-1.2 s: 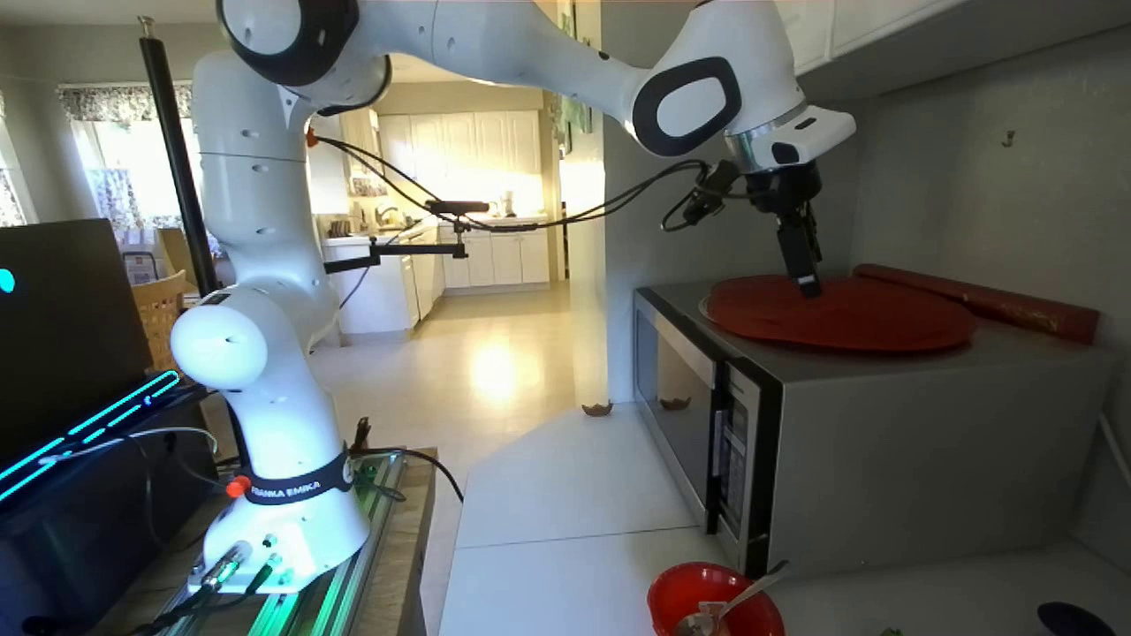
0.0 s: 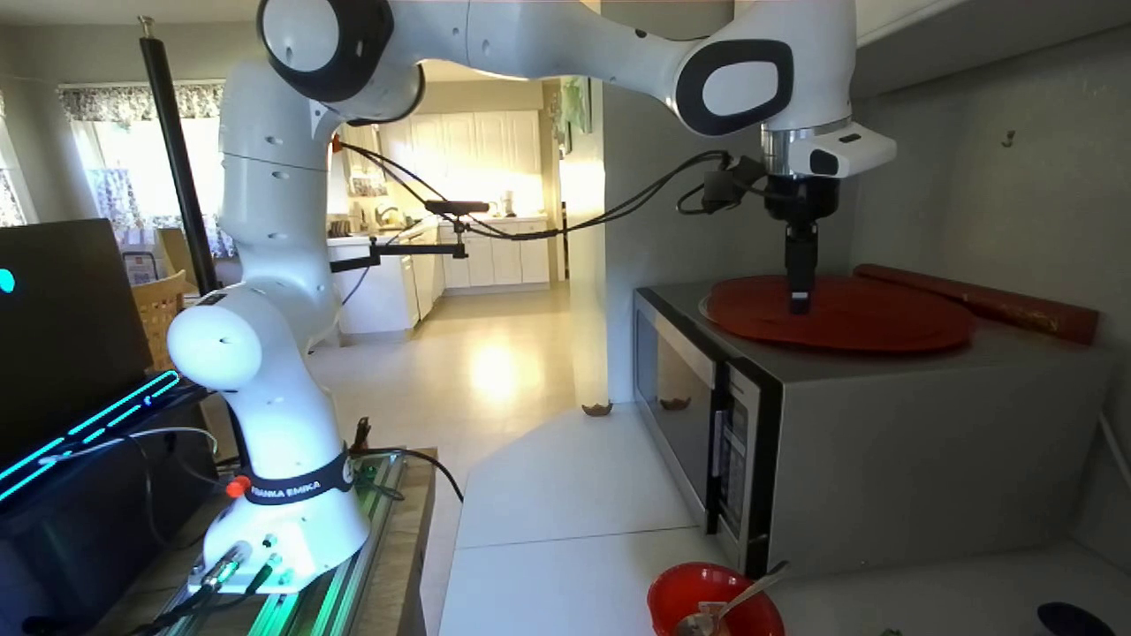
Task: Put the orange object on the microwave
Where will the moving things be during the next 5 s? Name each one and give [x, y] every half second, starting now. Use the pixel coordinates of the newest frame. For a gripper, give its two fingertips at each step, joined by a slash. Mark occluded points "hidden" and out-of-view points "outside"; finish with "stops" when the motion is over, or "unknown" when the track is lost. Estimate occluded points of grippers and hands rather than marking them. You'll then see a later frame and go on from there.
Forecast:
gripper: [802, 313]/[802, 283] [789, 312]/[792, 281] [733, 292]/[739, 253] [734, 289]/[740, 245] [781, 302]/[784, 254] [833, 320]/[830, 265] [848, 343]/[843, 285] [849, 352]/[844, 295] [846, 354]/[841, 303] [840, 356]/[835, 305] [836, 349]/[833, 320]

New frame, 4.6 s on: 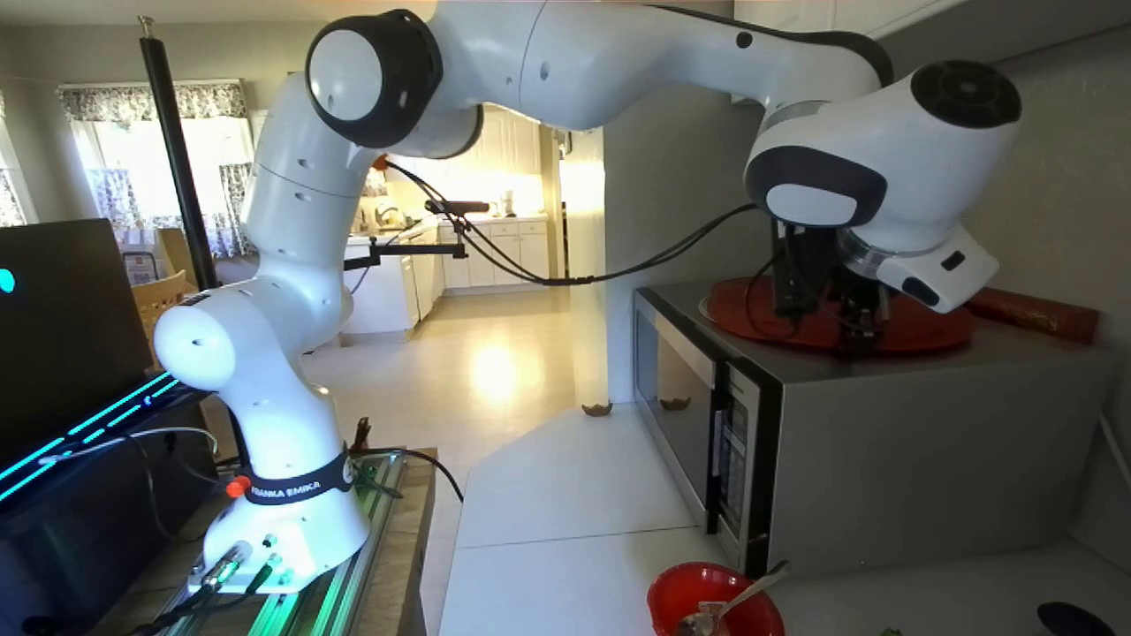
round grey placemat: [834, 311] [834, 311] [834, 311] [834, 311] [834, 311] [834, 311] [834, 311] [834, 311] [841, 316] [848, 321] [854, 325]
gripper: [840, 357]/[835, 306] [835, 346]/[832, 323] [831, 334]/[830, 332] [829, 316]/[829, 314] [821, 305]/[821, 304] [808, 310]/[807, 308] [806, 318]/[806, 316] [811, 324]/[808, 313] [849, 342]/[832, 305] [844, 357]/[818, 310] [868, 294]/[829, 261]

